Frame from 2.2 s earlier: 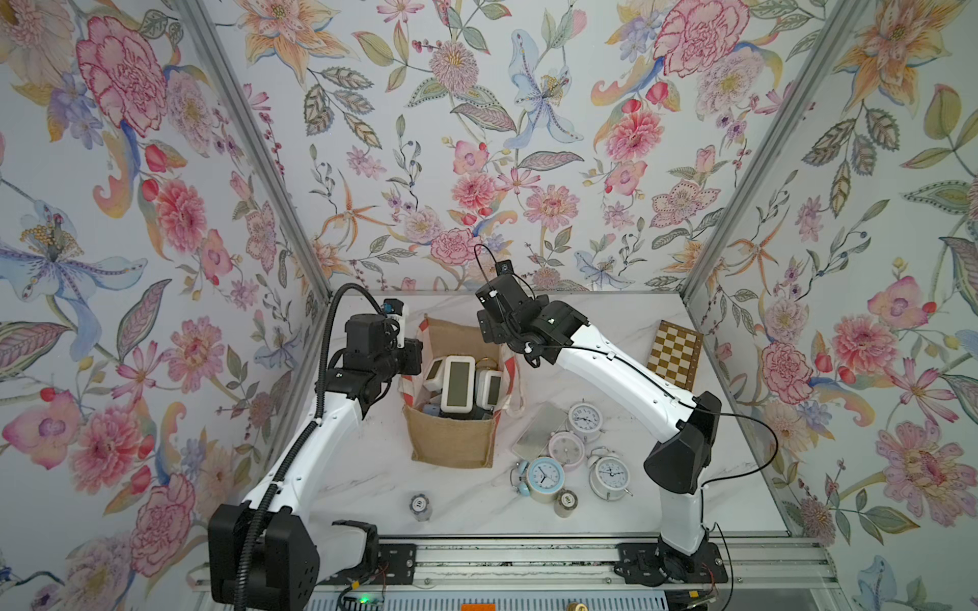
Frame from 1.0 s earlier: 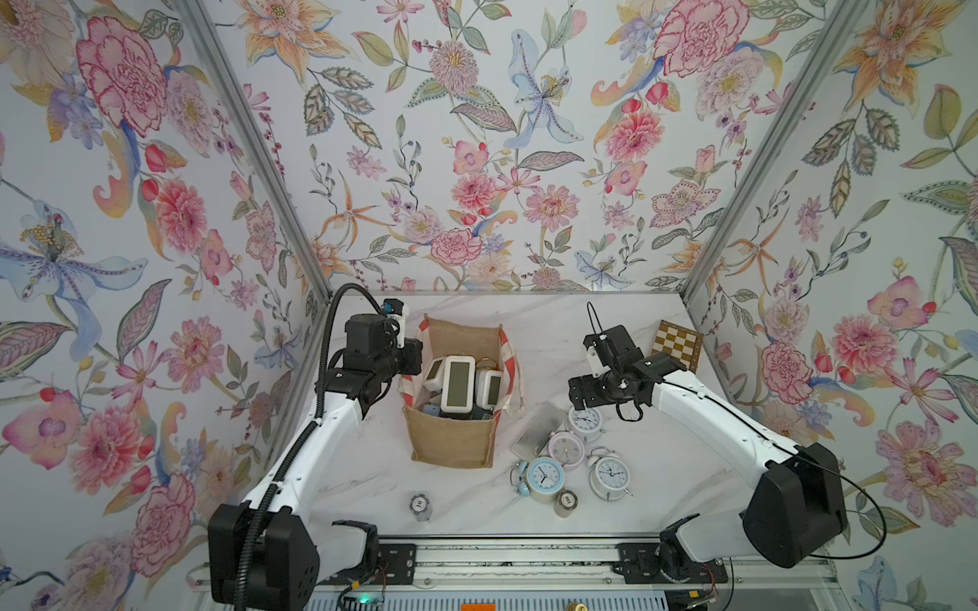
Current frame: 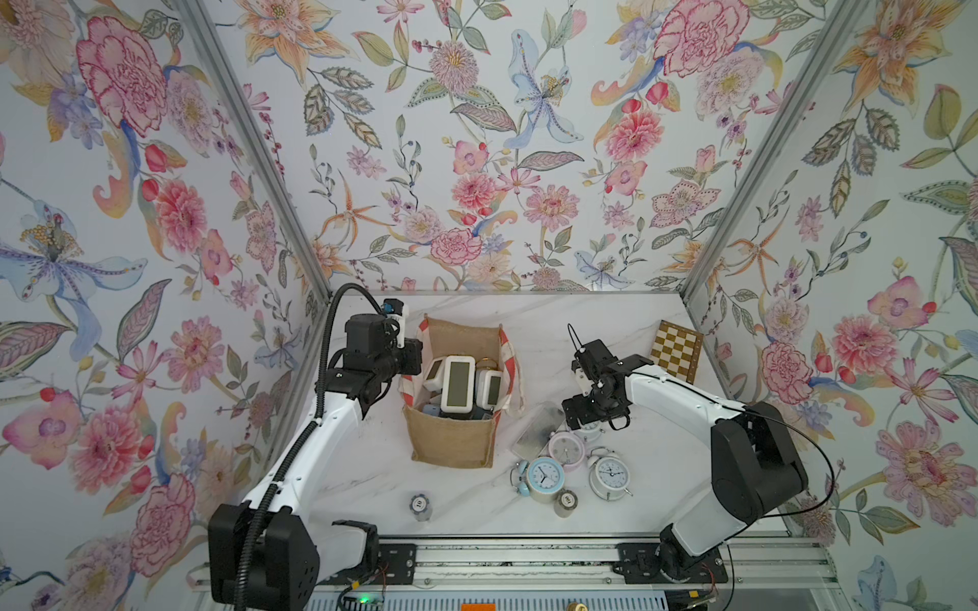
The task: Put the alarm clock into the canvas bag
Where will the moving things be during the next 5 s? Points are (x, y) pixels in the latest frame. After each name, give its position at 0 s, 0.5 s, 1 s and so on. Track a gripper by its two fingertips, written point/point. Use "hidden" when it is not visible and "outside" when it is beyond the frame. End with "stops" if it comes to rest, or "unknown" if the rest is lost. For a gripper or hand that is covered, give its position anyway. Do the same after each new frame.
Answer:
small white twin-bell alarm clock: (585, 420) (587, 419) (588, 419) (564, 374) (533, 319) (494, 348) (454, 377) (443, 388) (443, 392) stops
robot's right gripper: (569, 423)/(603, 414) (571, 425)/(601, 416) (573, 423)/(602, 415) (567, 377)/(597, 370) (520, 324)/(550, 312) (450, 361)/(475, 343) (427, 397)/(449, 383) (435, 404)/(457, 391) (447, 395)/(470, 373) (435, 415)/(458, 388) (438, 416)/(463, 386)

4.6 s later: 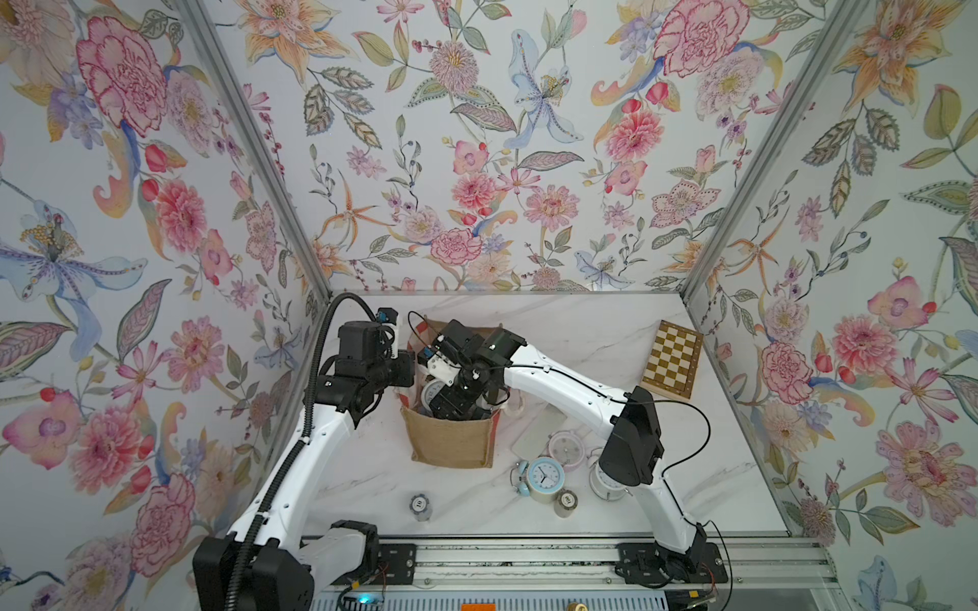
small white twin-bell alarm clock: (439, 396) (437, 396) (437, 396) (437, 396) (437, 396) (437, 396) (437, 396) (437, 396) (446, 388) (455, 380) (452, 380)
rectangular mirror-faced digital clock: (539, 431) (539, 431) (539, 431) (539, 431) (539, 431) (539, 431) (539, 431) (542, 429) (555, 418) (567, 406) (567, 406)
tan canvas bag with red-white handles: (458, 396) (458, 396) (458, 396) (458, 396) (458, 396) (458, 396) (456, 396) (455, 396) (466, 390) (477, 383) (477, 382)
robot's right gripper: (437, 419)/(460, 391) (440, 409)/(465, 379) (461, 375)/(490, 347) (516, 372)/(549, 348) (541, 414)/(573, 395) (520, 449)/(549, 424) (516, 455)/(544, 427) (526, 442)/(555, 416) (554, 412)/(588, 397) (550, 396)/(585, 396) (539, 430)/(570, 420)

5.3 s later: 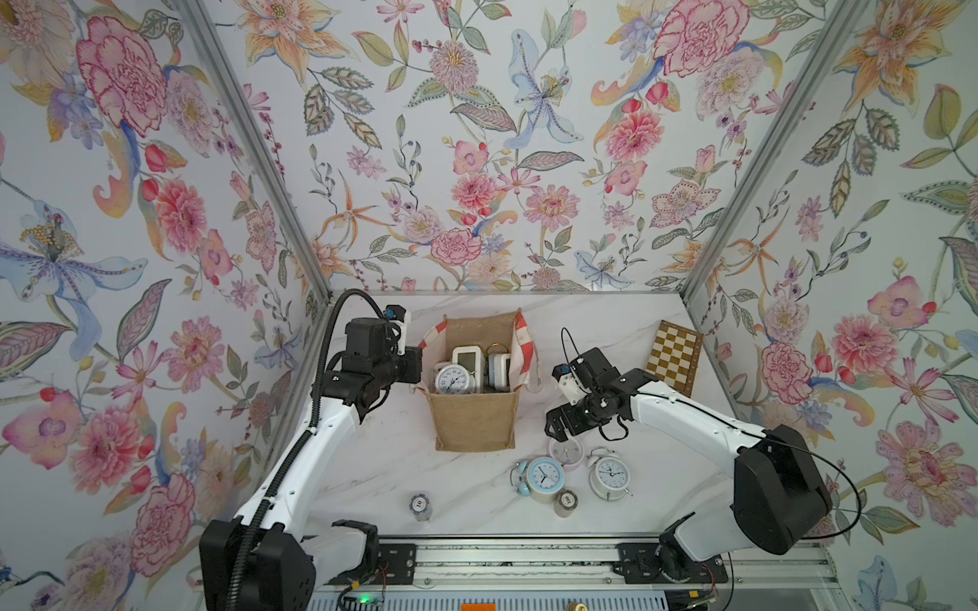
rectangular mirror-faced digital clock: (567, 406) (567, 406) (567, 406) (567, 406) (568, 405) (575, 388) (574, 337) (525, 312) (495, 327) (478, 344) (477, 345)
robot's left gripper: (419, 355)/(419, 355) (419, 354)/(419, 354) (419, 354)/(420, 354) (419, 354)/(420, 354) (420, 352)/(422, 352) (424, 344)/(427, 344) (428, 343)/(433, 343) (435, 342)/(436, 342) (443, 341)/(443, 341) stops
robot's right gripper: (547, 432)/(578, 419) (559, 393)/(594, 410) (556, 384)/(586, 409) (558, 392)/(584, 413) (563, 393)/(583, 408) (569, 376)/(588, 388) (561, 325)/(582, 330) (512, 319)/(529, 308) (464, 350)/(473, 326) (476, 350)/(477, 326) (477, 353)/(477, 328)

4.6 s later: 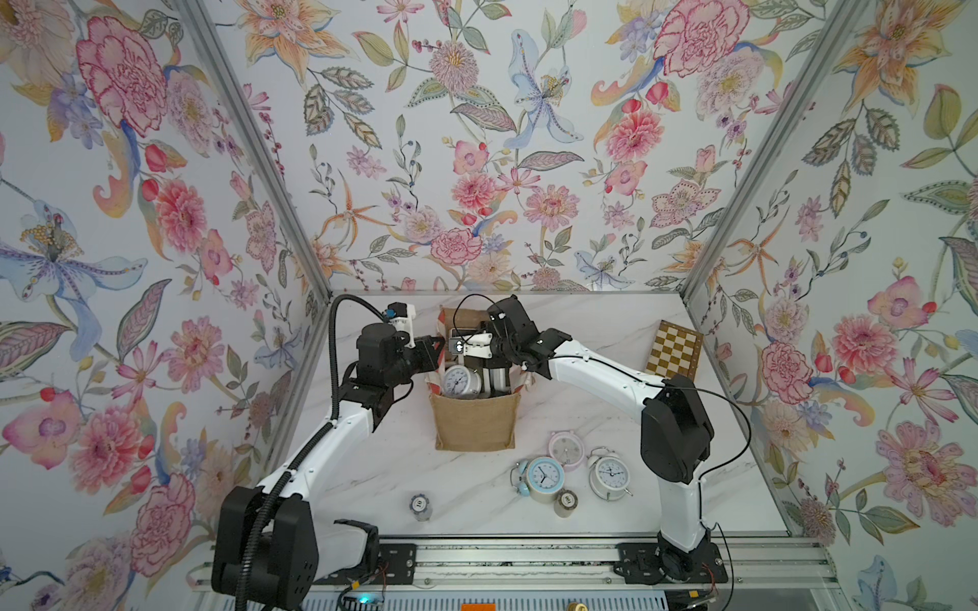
light blue twin-bell alarm clock: (539, 477) (539, 477) (539, 477) (539, 477) (539, 477) (539, 477) (539, 477) (539, 477) (539, 477) (538, 472) (536, 453)
robot's right gripper: (479, 353)/(479, 329) (478, 358)/(478, 327) (478, 353)/(482, 315) (494, 362)/(503, 323) (528, 402)/(540, 361) (540, 479)/(546, 440) (541, 501)/(541, 462) (545, 497)/(541, 457) (545, 495)/(541, 458) (543, 492)/(540, 455) (541, 473)/(540, 435)

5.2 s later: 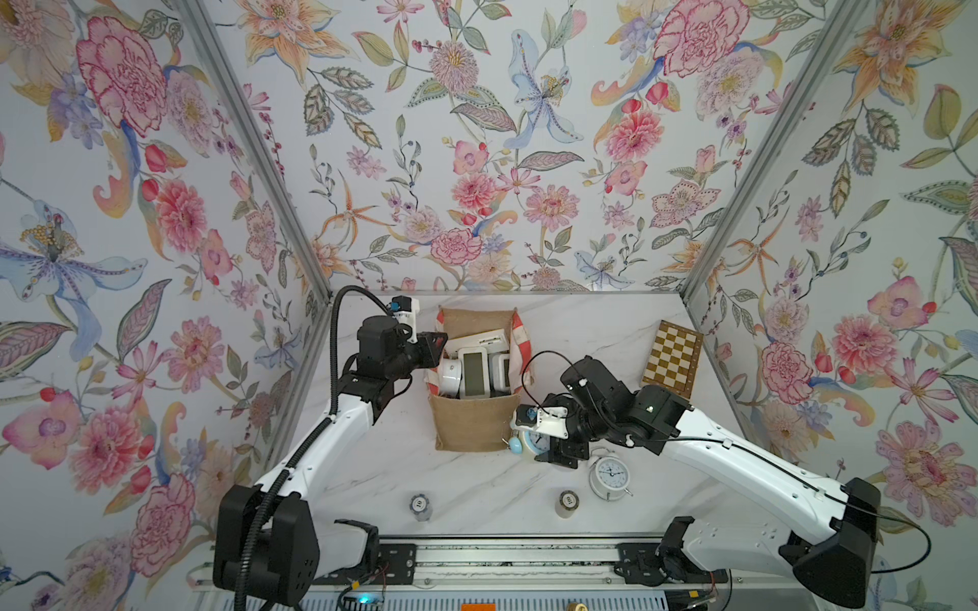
light blue twin-bell alarm clock: (535, 440) (518, 383) (490, 365) (470, 364) (464, 379) (467, 386) (470, 390) (476, 387) (482, 384) (488, 381) (491, 381)
robot's right gripper: (537, 456)/(538, 417) (516, 405)/(521, 364) (481, 366)/(490, 329) (468, 379)/(474, 348) (465, 405)/(469, 376) (470, 414)/(472, 383) (473, 421)/(470, 389) (476, 418)/(474, 385) (482, 392)/(485, 357) (482, 387)/(487, 354) (495, 371)/(500, 358)

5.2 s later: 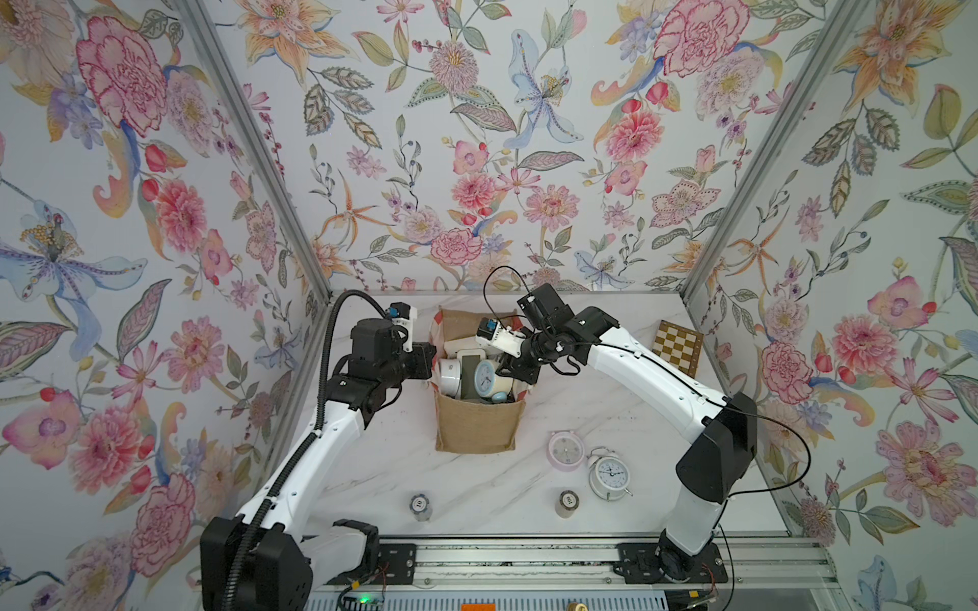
large white twin-bell alarm clock: (610, 475) (610, 475) (610, 475) (610, 475) (610, 475) (610, 475) (610, 475) (610, 475) (610, 474) (599, 417) (550, 347)
robot's right gripper: (497, 374)/(501, 363) (467, 375)/(469, 367) (472, 377)/(475, 367) (509, 370)/(522, 347) (557, 388)/(586, 372) (584, 435)/(624, 430) (592, 475)/(635, 472) (593, 477)/(630, 477) (596, 473)/(628, 474) (587, 419)/(619, 419) (540, 353)/(570, 348)

